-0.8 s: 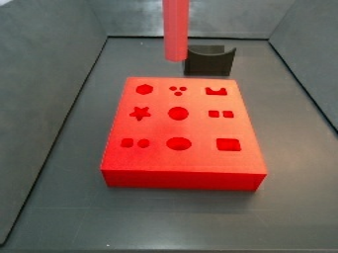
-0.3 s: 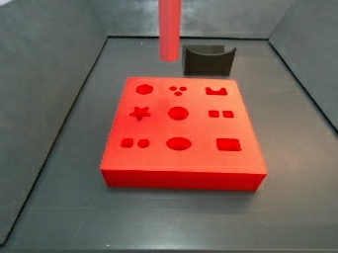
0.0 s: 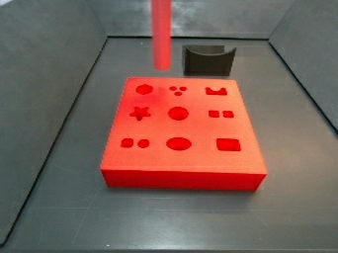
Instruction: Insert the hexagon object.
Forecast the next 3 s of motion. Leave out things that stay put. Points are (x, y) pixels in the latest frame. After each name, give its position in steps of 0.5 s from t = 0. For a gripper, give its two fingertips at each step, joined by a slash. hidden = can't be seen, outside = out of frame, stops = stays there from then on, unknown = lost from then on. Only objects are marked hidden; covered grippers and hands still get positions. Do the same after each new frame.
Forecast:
red hexagonal peg: (162, 25) (145, 36) (140, 44) (141, 50) (142, 56) (141, 63) (140, 72)
robot gripper: outside (132, 11)/(155, 10) (127, 21)/(149, 20) (128, 28)/(150, 28) (130, 35)/(151, 35) (129, 43)/(150, 43) (129, 54)/(149, 55)

